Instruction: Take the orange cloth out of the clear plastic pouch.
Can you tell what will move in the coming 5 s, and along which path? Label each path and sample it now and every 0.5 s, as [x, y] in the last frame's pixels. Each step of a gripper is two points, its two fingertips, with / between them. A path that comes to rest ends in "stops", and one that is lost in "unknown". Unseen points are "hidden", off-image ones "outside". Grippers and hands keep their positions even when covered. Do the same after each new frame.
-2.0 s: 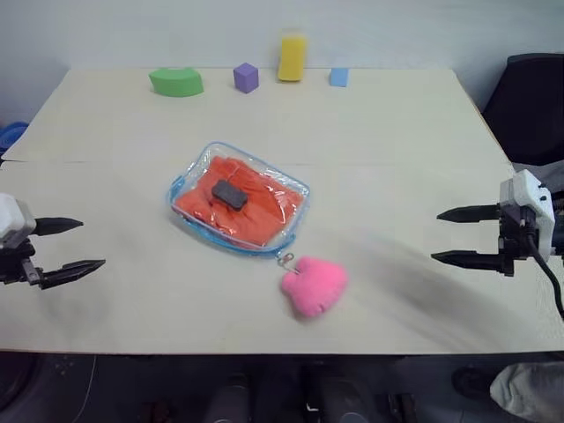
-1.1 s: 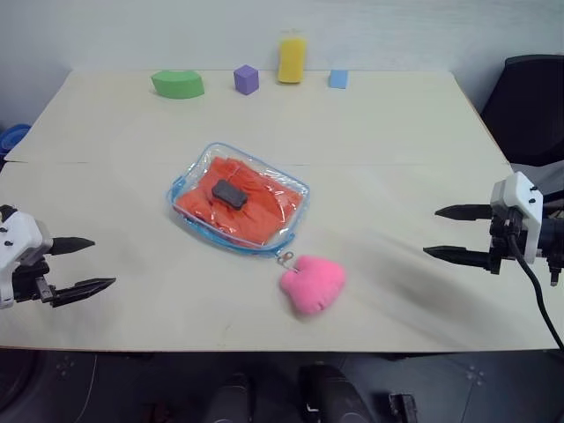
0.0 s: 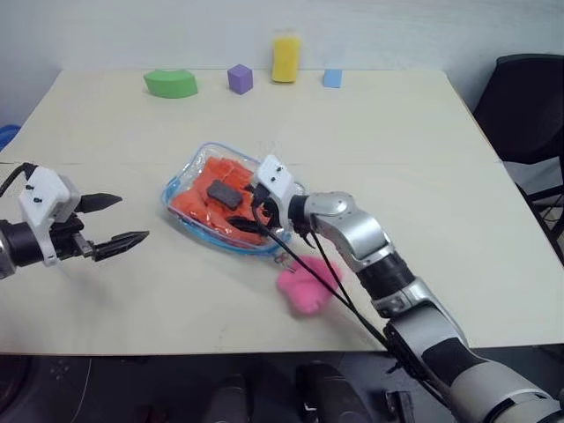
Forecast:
clear plastic pouch with blue trim: [234, 199] [219, 201] [216, 201] [226, 200] [236, 199] [243, 199] [251, 197] [248, 197] [249, 200] [252, 208] [252, 208]
orange cloth: [234, 201] [219, 203] [216, 203] [226, 202] [236, 200] [242, 200] [249, 198] [247, 198] [249, 202] [249, 208] [251, 208]
dark gray eraser: [225, 195] [211, 197] [208, 197] [309, 213] [411, 230] [452, 237] hidden hidden hidden hidden hidden
pink plush keychain: [309, 285] [296, 278] [292, 278] [298, 277] [305, 276] [310, 276] [316, 278] [315, 278] [316, 276] [319, 273] [321, 273]
left gripper: [123, 199]/[149, 233] [138, 195]/[162, 231] [137, 197]/[162, 231] [183, 202]/[201, 241] [230, 208]/[240, 251] [230, 202]/[235, 246] [184, 183]/[186, 224] [184, 192]/[186, 211] [190, 225]/[191, 228] [202, 246]/[202, 249] [241, 216]/[238, 253]
right gripper: [244, 188]/[226, 219] [228, 188]/[211, 219] [220, 195]/[212, 207] [319, 214]/[309, 226] [417, 233]/[406, 245] [441, 229]/[428, 255] [376, 217]/[376, 268] [369, 218]/[369, 270] [371, 232]/[371, 279] [375, 236]/[371, 282] [375, 235]/[372, 282]

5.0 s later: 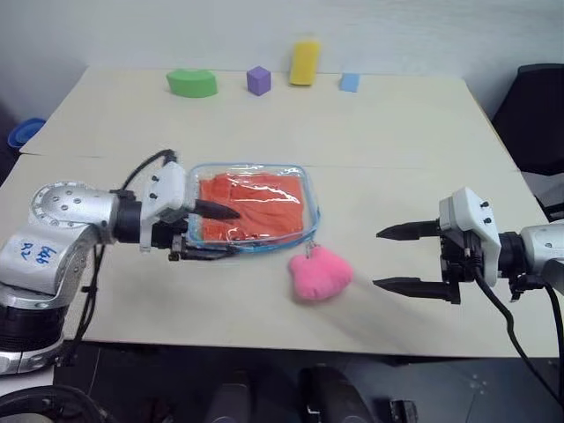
clear plastic pouch with blue trim: [252, 208] [252, 208] [248, 208] [245, 208] [240, 209] [245, 208] [272, 204] [269, 219] [277, 219] stops
orange cloth: [251, 208] [251, 208] [248, 208] [245, 208] [241, 209] [246, 208] [271, 204] [269, 220] [277, 220] stops
pink plush keychain: [321, 273] [321, 273] [313, 275] [309, 276] [308, 277] [280, 272] [173, 257] [173, 251] stops
left gripper: [241, 216]/[238, 253] [319, 261]/[311, 291] [305, 273]/[300, 283] [300, 274]/[299, 283] [300, 275]/[300, 284] [268, 269]/[267, 278] [156, 256]/[156, 263] [159, 245]/[165, 260] [147, 183]/[161, 210] [203, 223]/[202, 250] [216, 234]/[215, 243]
right gripper: [375, 235]/[372, 282] [373, 233]/[369, 278] [339, 197]/[333, 242] [315, 210]/[313, 242] [297, 226]/[298, 240] [303, 226]/[305, 231] [329, 227]/[330, 232] [340, 231]/[342, 249] [352, 243]/[352, 280] [351, 244]/[347, 280] [349, 246]/[345, 282]

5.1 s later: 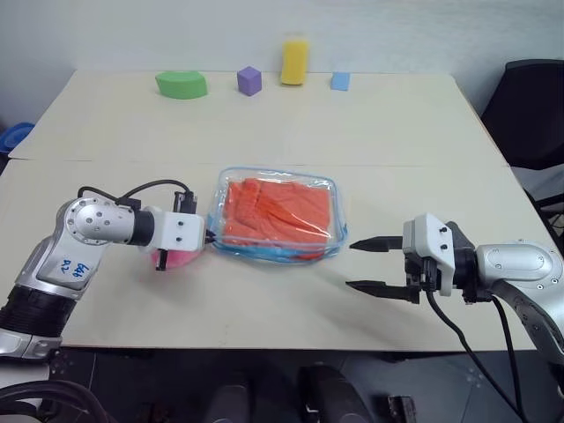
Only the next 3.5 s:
clear plastic pouch with blue trim: [278, 215] [288, 211] [294, 210] [296, 208] [297, 207] [297, 205] [255, 217] [256, 221]
orange cloth: [277, 217] [286, 211] [292, 210] [294, 207] [303, 231] [324, 293] [392, 258] [386, 233]
pink plush keychain: [175, 247] [199, 249] [207, 249] [214, 247] [216, 243] [213, 235] [184, 287] [182, 292]
left gripper: [216, 234]/[216, 240] [237, 221]/[238, 226] [248, 224]/[250, 230] [255, 223]/[257, 228] [253, 216]/[255, 221] [241, 200]/[241, 204] [208, 263]/[207, 267] [212, 268]/[211, 274]
right gripper: [349, 246]/[345, 283] [343, 237]/[337, 273] [301, 229]/[295, 248] [297, 220]/[291, 235] [311, 245]/[308, 251] [351, 306]/[348, 308] [412, 270]/[418, 277] [403, 246]/[405, 256]

